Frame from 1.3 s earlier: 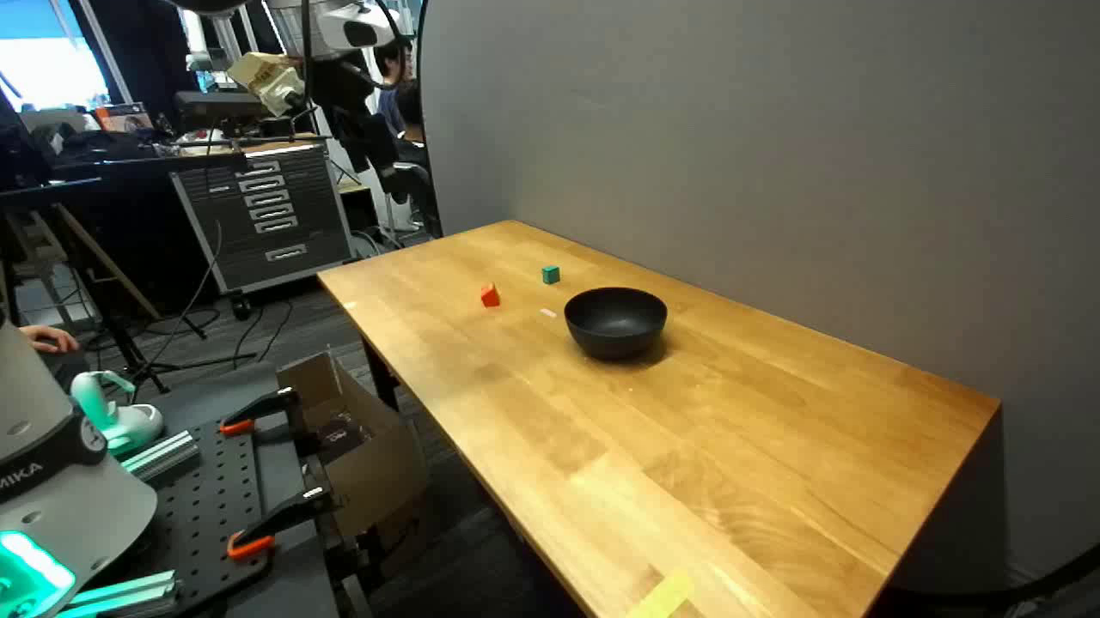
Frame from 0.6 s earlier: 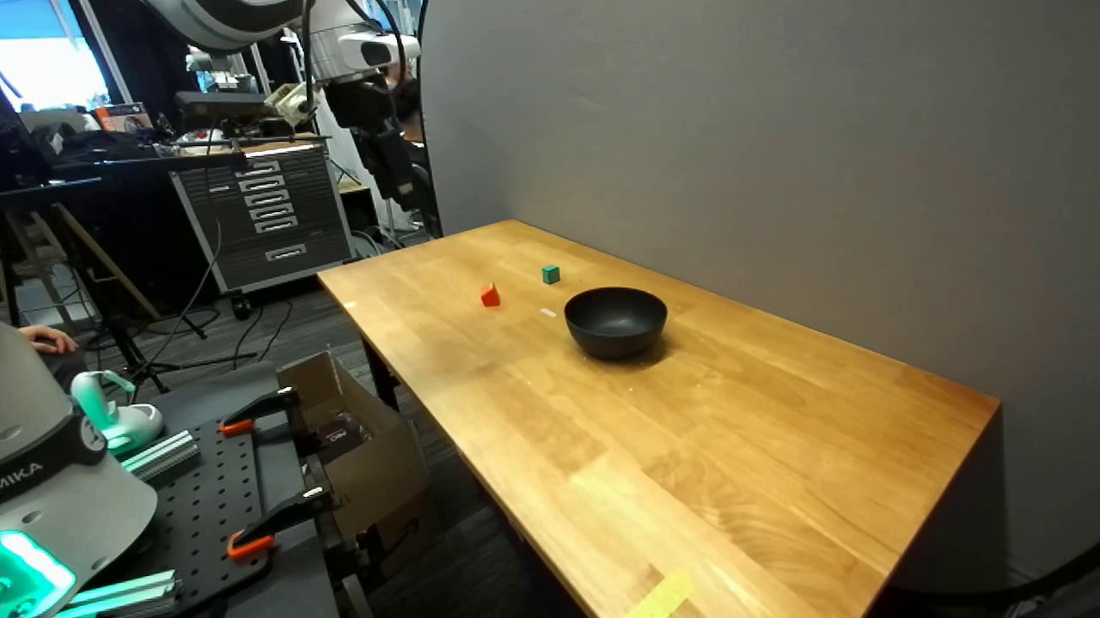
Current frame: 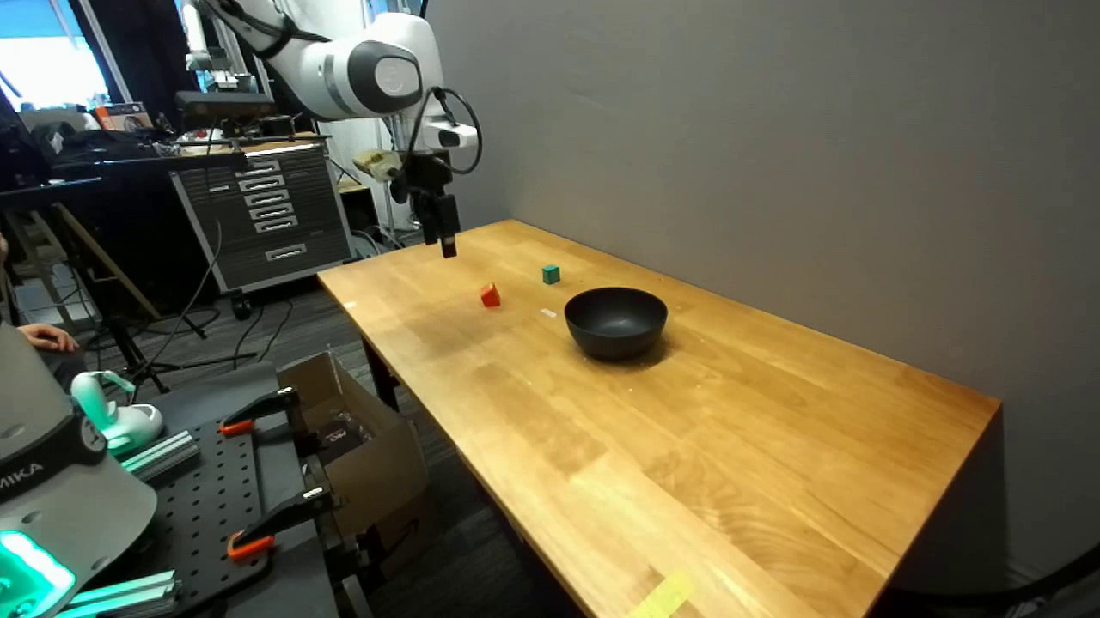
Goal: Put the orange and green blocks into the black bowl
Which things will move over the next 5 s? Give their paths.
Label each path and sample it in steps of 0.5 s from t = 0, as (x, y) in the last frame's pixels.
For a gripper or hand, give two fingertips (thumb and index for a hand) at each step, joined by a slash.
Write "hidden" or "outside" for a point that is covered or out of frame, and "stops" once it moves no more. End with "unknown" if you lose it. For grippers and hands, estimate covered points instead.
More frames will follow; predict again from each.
orange block: (490, 297) (490, 297) (492, 298) (495, 299) (532, 264) (579, 248) (607, 330) stops
human hand on the left: (3, 242)/(7, 252) (32, 228)/(47, 246) outside outside outside outside (9, 263)/(17, 273) (28, 211)/(40, 226) (69, 213)/(94, 218) (93, 202)/(115, 206) (117, 192)/(136, 194)
gripper: (450, 254)/(432, 243) (482, 289)/(465, 274) (499, 299)/(483, 284) (501, 303)/(493, 295) (537, 267)/(529, 263) (594, 240)/(585, 241) (623, 266)/(608, 264) (549, 259)/(530, 250) (519, 273)/(491, 265) (538, 292)/(506, 285) (555, 285)/(522, 279)

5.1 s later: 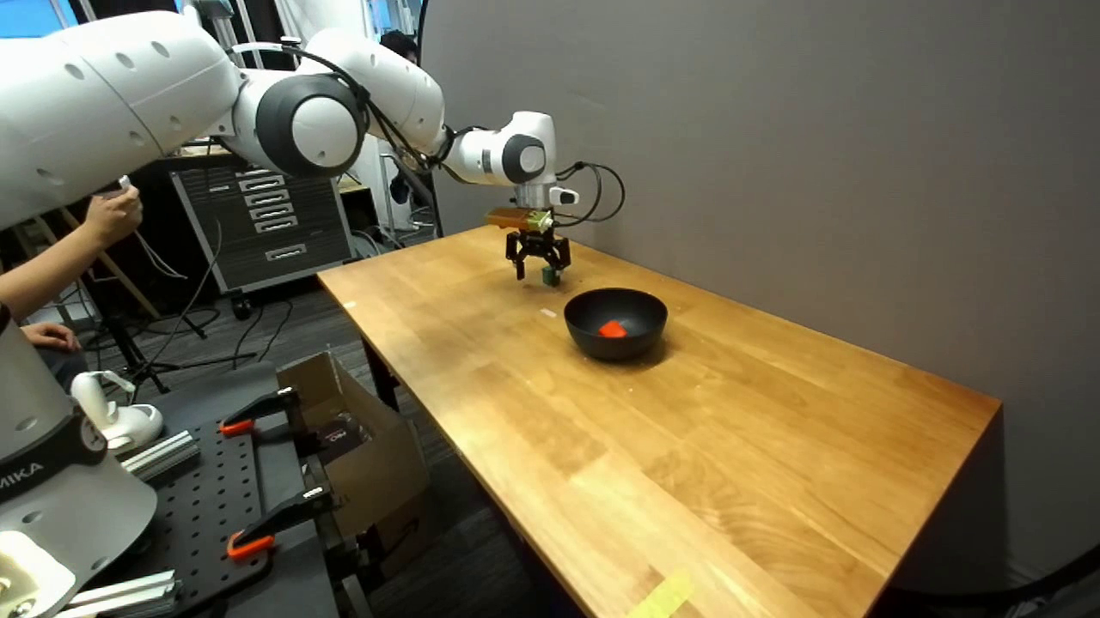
green block: (550, 275) (550, 275) (550, 275) (566, 264) (582, 254) (597, 246) (615, 254) (620, 288) (610, 323) stops
human hand on the left: (120, 191)/(139, 192) (135, 192)/(153, 194) (149, 194)/(167, 196) outside outside outside outside outside outside outside outside
gripper: (555, 284)/(523, 279) (556, 285)/(527, 281) (561, 280)/(534, 279) (565, 279)/(555, 279) (604, 264)/(594, 266) (607, 251)/(597, 252) (624, 263)/(615, 263) (642, 270)/(625, 267) (634, 253)/(607, 247) (629, 224)/(600, 219) (625, 212)/(596, 208)

